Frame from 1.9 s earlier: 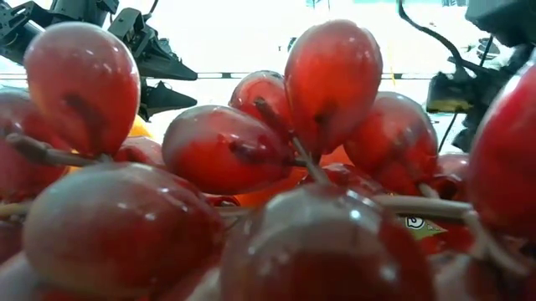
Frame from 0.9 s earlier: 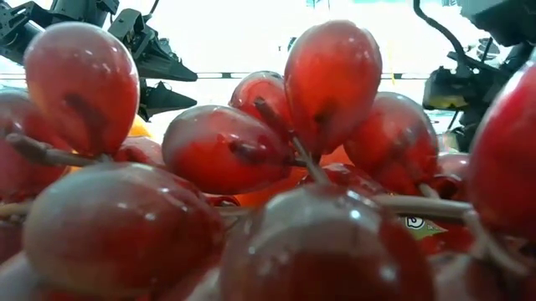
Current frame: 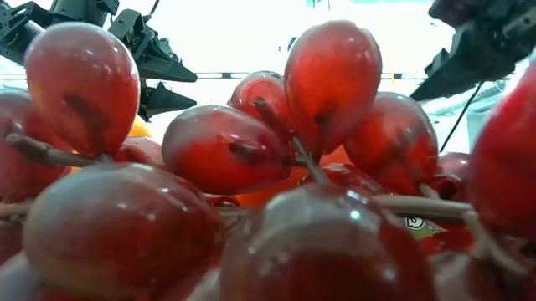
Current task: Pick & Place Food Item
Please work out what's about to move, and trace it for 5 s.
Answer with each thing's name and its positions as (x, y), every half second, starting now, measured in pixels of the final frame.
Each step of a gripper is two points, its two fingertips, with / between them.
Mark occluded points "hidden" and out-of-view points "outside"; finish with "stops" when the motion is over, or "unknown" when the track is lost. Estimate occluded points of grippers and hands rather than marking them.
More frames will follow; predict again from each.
robot's right gripper: (411, 90)/(408, 93) (392, 79)/(366, 88) (451, 130)/(412, 132) (478, 168)/(454, 164) (426, 137)/(420, 136) (417, 142)/(405, 145) (414, 154)/(409, 156) (415, 146)/(410, 149) (384, 70)/(379, 84) (377, 77)/(369, 91) (430, 134)/(410, 141)

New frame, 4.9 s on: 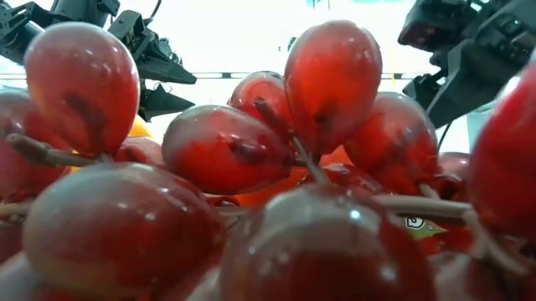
robot's right gripper: (424, 128)/(403, 136) (443, 154)/(432, 155) (408, 141)/(404, 143) (391, 159)/(388, 158) (374, 166)/(380, 165) (374, 156)/(376, 156) (363, 108)/(366, 111) (362, 97)/(368, 96) (384, 113)/(395, 106) (409, 140)/(415, 128) (418, 167)/(419, 152)

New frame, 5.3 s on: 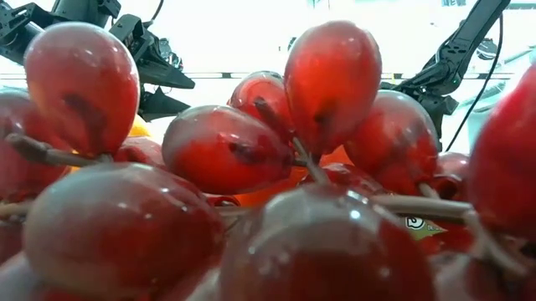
robot's right gripper: (421, 175)/(421, 158) (419, 183)/(423, 169) (420, 181)/(423, 166) (421, 186)/(427, 165) (396, 153)/(412, 141) (365, 105)/(368, 124) (408, 91)/(371, 109) (429, 110)/(427, 110) (446, 133)/(446, 133) (447, 167)/(447, 167) (443, 160)/(443, 160)

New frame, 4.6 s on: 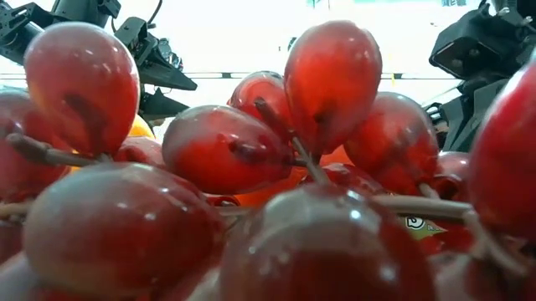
robot's right gripper: (446, 166)/(446, 166) (443, 161)/(443, 161) (457, 191)/(457, 191) (480, 219)/(480, 219) (440, 168)/(440, 168) (416, 100)/(399, 103) (431, 133)/(392, 132) (411, 133)/(384, 133) (414, 134)/(396, 131) (419, 104)/(406, 118) (411, 132)/(402, 143)

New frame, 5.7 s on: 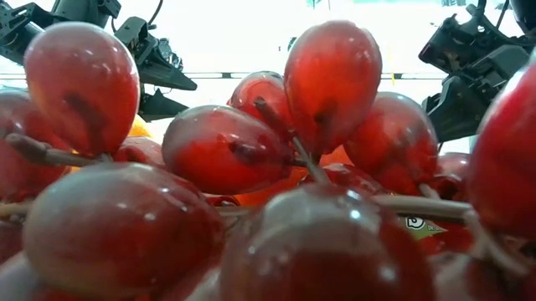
robot's right gripper: (402, 147)/(397, 148) (405, 126)/(397, 128) (392, 57)/(399, 55) (400, 110)/(408, 103) (425, 146)/(431, 137) (416, 161)/(422, 150) (414, 160)/(420, 149) (417, 162)/(424, 152) (424, 175)/(430, 172) (439, 161)/(440, 161) (426, 164)/(427, 163)

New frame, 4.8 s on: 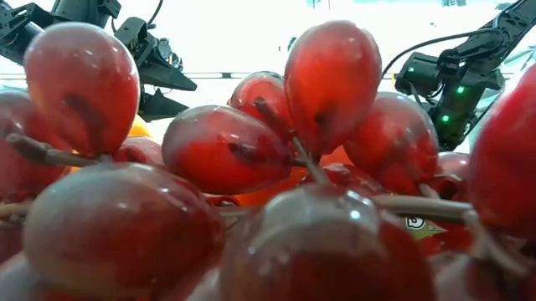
green-labeled tin can: (435, 211) (435, 211) (435, 211) (435, 211) (435, 211) (454, 176) (472, 142) (478, 130) (473, 134) (457, 144) (444, 152)
robot's right gripper: (429, 158)/(430, 157) (401, 166)/(401, 166) (366, 94)/(366, 94) (436, 77)/(436, 77) (458, 156)/(458, 156) (478, 203)/(478, 203) (447, 199)/(447, 199) (402, 114)/(397, 115) (463, 45)/(392, 63) (499, 105)/(406, 107) (452, 132)/(383, 119)

